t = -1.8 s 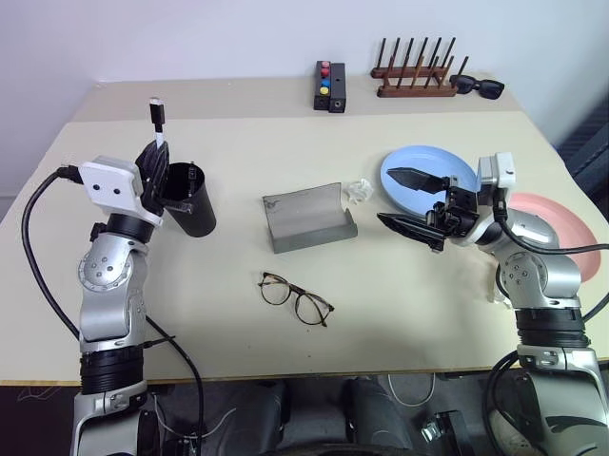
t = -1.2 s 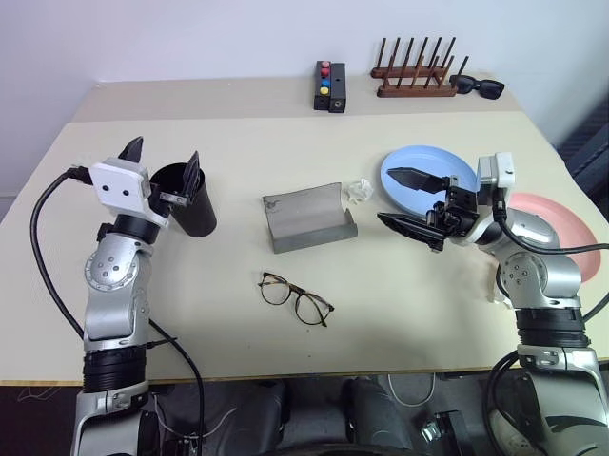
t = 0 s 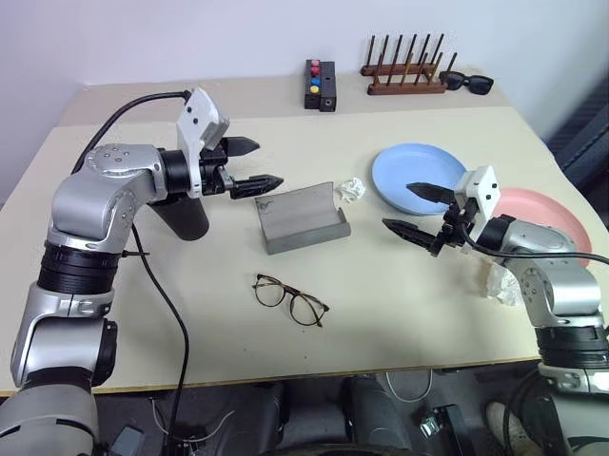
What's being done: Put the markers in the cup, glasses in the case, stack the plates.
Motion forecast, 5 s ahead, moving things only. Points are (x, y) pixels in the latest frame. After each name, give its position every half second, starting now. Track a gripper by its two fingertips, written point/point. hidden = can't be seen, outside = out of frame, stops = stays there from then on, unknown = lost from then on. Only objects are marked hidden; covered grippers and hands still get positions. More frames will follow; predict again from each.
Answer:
left gripper: (260, 146)/(284, 180) (269, 188)/(281, 224) (280, 210)/(278, 245) (280, 211)/(277, 248) (279, 208)/(276, 246) (280, 203)/(278, 244) (292, 196)/(289, 242) (305, 200)/(306, 247) (307, 206)/(310, 249) (303, 210)/(310, 247) (298, 220)/(302, 245)
right gripper: (406, 186)/(382, 220) (423, 214)/(407, 257) (425, 219)/(408, 262) (423, 218)/(406, 260) (420, 215)/(404, 258) (419, 214)/(403, 257) (420, 215)/(403, 258) (419, 216)/(403, 258) stops

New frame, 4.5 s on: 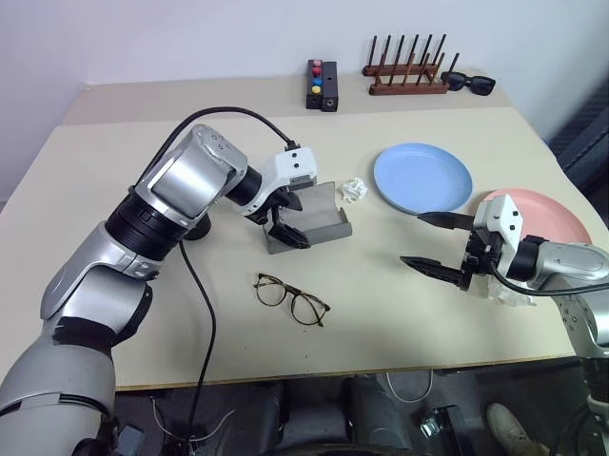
gray glasses case: (304, 219) (304, 218) (304, 218) (309, 219) (301, 222) (302, 232) (303, 236) stops
left gripper: (303, 210)/(310, 247) (298, 220)/(302, 245) (293, 230)/(294, 243) (288, 237)/(287, 242) (281, 239)/(280, 245) (282, 251)/(281, 257) (283, 252)/(282, 265) (285, 243)/(281, 278) (290, 236)/(278, 278) (306, 237)/(291, 281) (302, 247)/(280, 287)
right gripper: (417, 216)/(400, 257) (417, 219)/(399, 260) (417, 222)/(399, 263) (418, 224)/(401, 264) (419, 224)/(401, 265) (419, 221)/(401, 263) (419, 221)/(401, 263) (418, 221)/(400, 263) (416, 220)/(398, 261) (423, 235)/(408, 277) (438, 251)/(433, 299)

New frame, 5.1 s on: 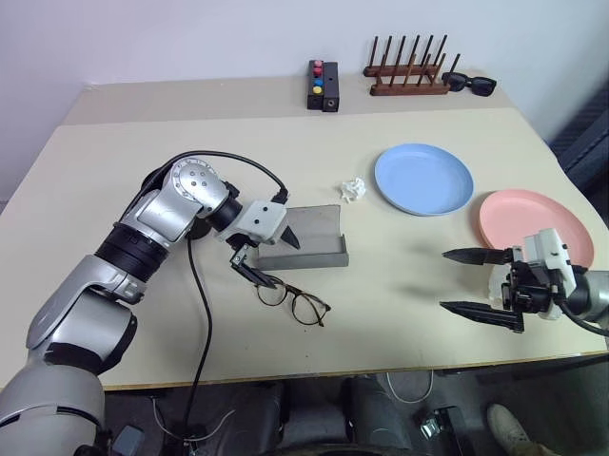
tortoiseshell eyeglasses: (292, 298) (292, 298) (292, 298) (294, 297) (301, 291) (313, 255) (323, 215) (316, 225) (318, 233) (322, 235) (313, 245)
left gripper: (300, 249)/(277, 289) (305, 259)/(278, 298) (308, 273)/(278, 310) (308, 285)/(283, 313) (304, 290)/(299, 294) (317, 254)/(313, 259) (327, 213)/(324, 218) (320, 222)/(317, 228) (322, 230)/(320, 236) (326, 233)/(324, 238) (321, 237)/(316, 254)
right gripper: (442, 255)/(439, 303) (419, 255)/(415, 304) (418, 252)/(413, 301) (416, 248)/(410, 297) (415, 247)/(407, 296) stops

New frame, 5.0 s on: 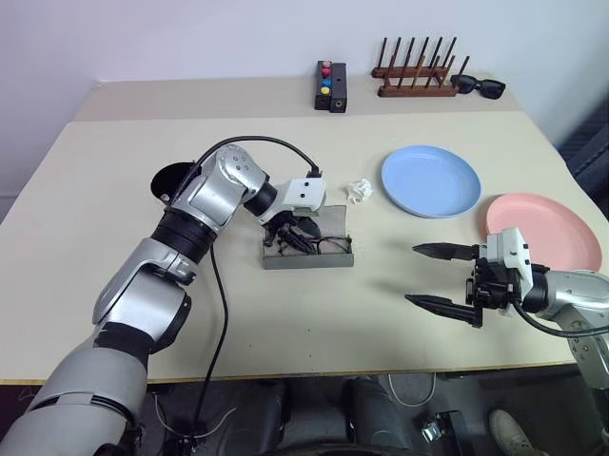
gray glasses case: (307, 238) (307, 238) (307, 238) (307, 238) (307, 241) (307, 246) stops
left gripper: (321, 237)/(316, 254) (333, 209)/(326, 248) (328, 183)/(326, 209) (316, 184)/(314, 192) (303, 206)/(301, 211) (305, 220)/(303, 225) (304, 244)/(302, 249) (310, 254)/(308, 260) (329, 230)/(327, 235) (327, 241)/(325, 247) (364, 85)/(363, 90)
right gripper: (412, 248)/(404, 295) (412, 248)/(404, 295) (413, 245)/(405, 292) (414, 243)/(405, 289) (414, 244)/(405, 291) (414, 244)/(405, 291) (414, 244)/(405, 291) (414, 243)/(405, 290) (414, 241)/(405, 287) (417, 235)/(402, 278) (452, 180)/(421, 215)

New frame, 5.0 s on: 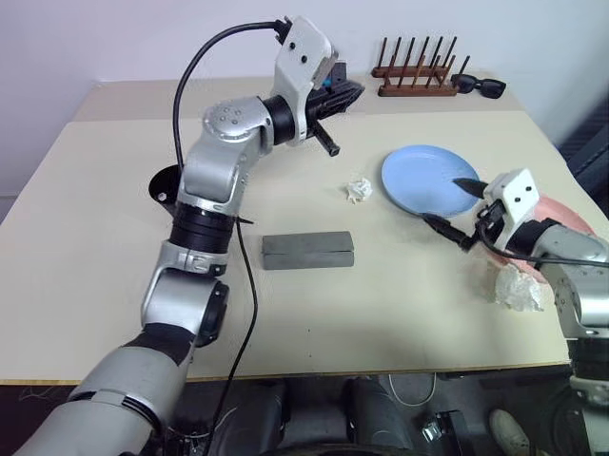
pink plate: (543, 238) (543, 238) (542, 238) (541, 237) (540, 237) (534, 217) (533, 207) (516, 183) (452, 176) (428, 179) (427, 177)
left gripper: (364, 85)/(363, 90) (353, 133)/(353, 138) (338, 207)/(338, 211) (313, 229)/(313, 234) (313, 242)/(313, 247) (315, 241)/(315, 246) (315, 240)/(315, 245) (315, 239)/(315, 244) (313, 238)/(313, 243) (308, 237)/(308, 242) (308, 237)/(308, 242)
right gripper: (452, 180)/(421, 215) (481, 182)/(446, 208) (508, 195)/(470, 216) (511, 206)/(474, 226) (508, 218)/(471, 237) (493, 222)/(486, 228) (493, 207)/(486, 213) (479, 188)/(472, 193) (422, 195)/(417, 200) (400, 193)/(393, 208) (404, 183)/(390, 205)

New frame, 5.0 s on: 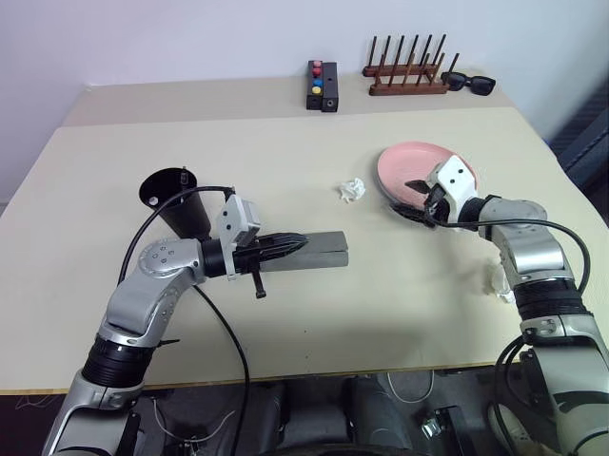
left gripper: (308, 237)/(308, 242) (306, 239)/(306, 243) (306, 239)/(306, 243) (306, 239)/(306, 243) (306, 239)/(306, 243) (306, 239)/(306, 243) (306, 239)/(306, 243) (306, 239)/(306, 243) (318, 220)/(318, 224) (330, 201)/(330, 205) (334, 208)/(334, 213)
right gripper: (404, 183)/(390, 205) (407, 179)/(391, 199) (407, 179)/(391, 199) (408, 179)/(392, 199) (408, 179)/(392, 199) (409, 178)/(392, 199) (409, 178)/(393, 199) (409, 178)/(393, 199) (442, 187)/(425, 208) (476, 196)/(456, 217) (512, 231)/(492, 251)

